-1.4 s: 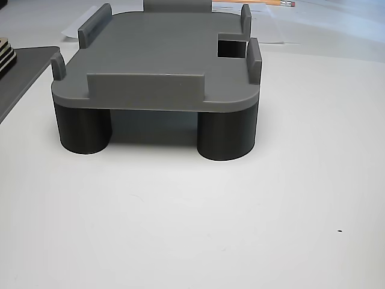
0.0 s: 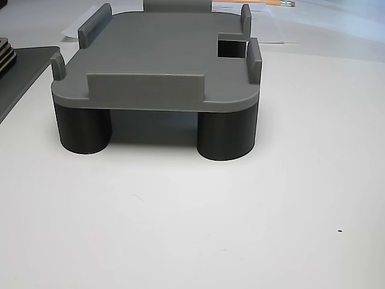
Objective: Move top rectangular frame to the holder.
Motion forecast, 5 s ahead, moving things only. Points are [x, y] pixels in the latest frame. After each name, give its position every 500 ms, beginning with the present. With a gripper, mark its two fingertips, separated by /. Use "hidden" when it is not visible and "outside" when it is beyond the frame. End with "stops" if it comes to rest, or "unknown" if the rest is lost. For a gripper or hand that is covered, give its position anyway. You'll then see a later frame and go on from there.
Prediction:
black rectangular frame with tan tape: [2, 43] [2, 43] [2, 43] [2, 43] [2, 43] [2, 43] [2, 41] [1, 38] [32, 26] [72, 12] [112, 5]

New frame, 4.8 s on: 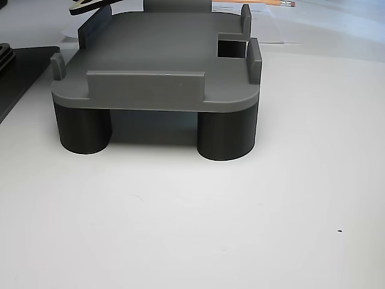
black rectangular frame with tan tape: [96, 4] [135, 7] [174, 10] [168, 23] [164, 34] [163, 34] [162, 34] [162, 37] [163, 41] [163, 45] [164, 46]
black robot gripper: outside outside [79, 42]/[94, 37] [75, 51]/[91, 46] [71, 58]/[87, 54] [70, 59]/[86, 54] [68, 59]/[85, 55] outside outside outside outside

